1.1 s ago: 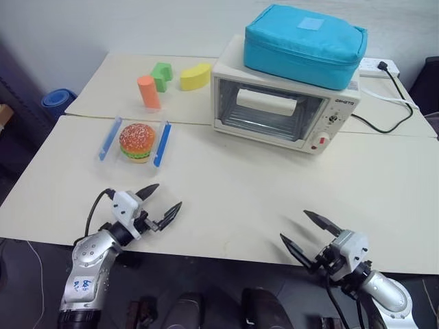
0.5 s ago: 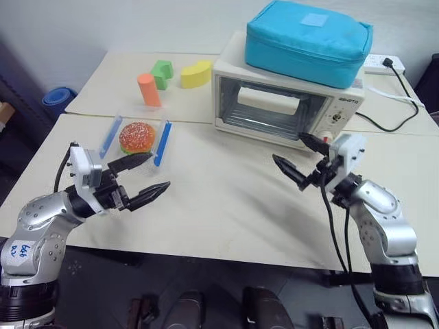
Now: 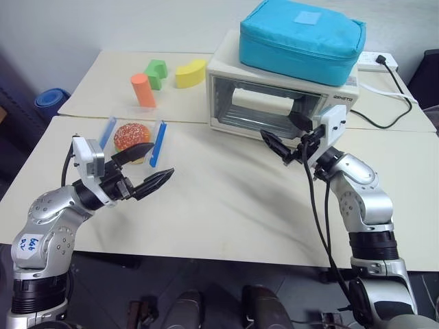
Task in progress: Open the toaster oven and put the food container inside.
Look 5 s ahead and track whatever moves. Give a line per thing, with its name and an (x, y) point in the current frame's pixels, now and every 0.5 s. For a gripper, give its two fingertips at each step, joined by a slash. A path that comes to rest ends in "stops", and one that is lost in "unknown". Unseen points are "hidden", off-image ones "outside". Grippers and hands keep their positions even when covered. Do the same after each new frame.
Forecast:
glass toaster oven door: (262, 110) (254, 130) (248, 145) (245, 152) (243, 156) (245, 159) stops
clear food container with blue clips and burger: (131, 143) (128, 142) (126, 142) (126, 142) (125, 142) (129, 142) (131, 141) (127, 144) (143, 150) (191, 142) (214, 143)
left gripper: (154, 144)/(174, 169) (172, 119)/(182, 131) (202, 119)/(204, 122) (191, 140)/(199, 146) (155, 161)/(170, 171) (103, 177)/(120, 184) (107, 167)/(111, 170) (115, 158)/(119, 161) (107, 153)/(111, 156) (152, 125)/(154, 129) (176, 114)/(178, 118)
right gripper: (289, 114)/(260, 130) (275, 143)/(251, 166) (279, 168)/(258, 192) (291, 172)/(272, 198) (302, 167)/(282, 196) (289, 163)/(272, 197) (282, 162)/(266, 198) (283, 167)/(266, 201) (287, 168)/(268, 201) (302, 172)/(281, 203) (307, 178)/(284, 206)

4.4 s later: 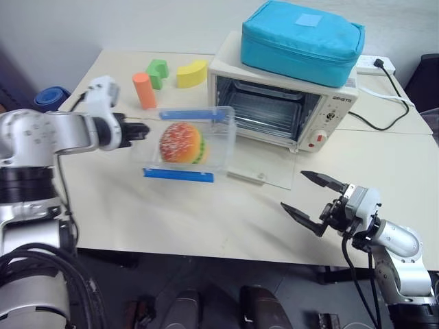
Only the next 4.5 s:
glass toaster oven door: (248, 160) (246, 159) (244, 159) (241, 158) (244, 158) (243, 158) (240, 156) (237, 155) (237, 154) (247, 116)
clear food container with blue clips and burger: (186, 142) (210, 143) (233, 144) (242, 142) (250, 137) (252, 125) (250, 114) (247, 104) stops
left gripper: (147, 127)/(150, 131) (171, 116)/(173, 120) (195, 106)/(197, 109) (193, 119)/(198, 122) (216, 148)/(218, 151) (211, 147)/(214, 153) (192, 148)/(197, 158) (174, 148)/(180, 163) (167, 158)/(168, 187) (142, 130)/(154, 151)
right gripper: (300, 171)/(281, 202) (306, 177)/(283, 206) (311, 182)/(286, 209) (298, 184)/(283, 200) (270, 171)/(266, 176) (273, 163)/(271, 166) (285, 167)/(283, 170) (297, 171)/(296, 174) (280, 174)/(279, 176) (290, 120)/(287, 123)

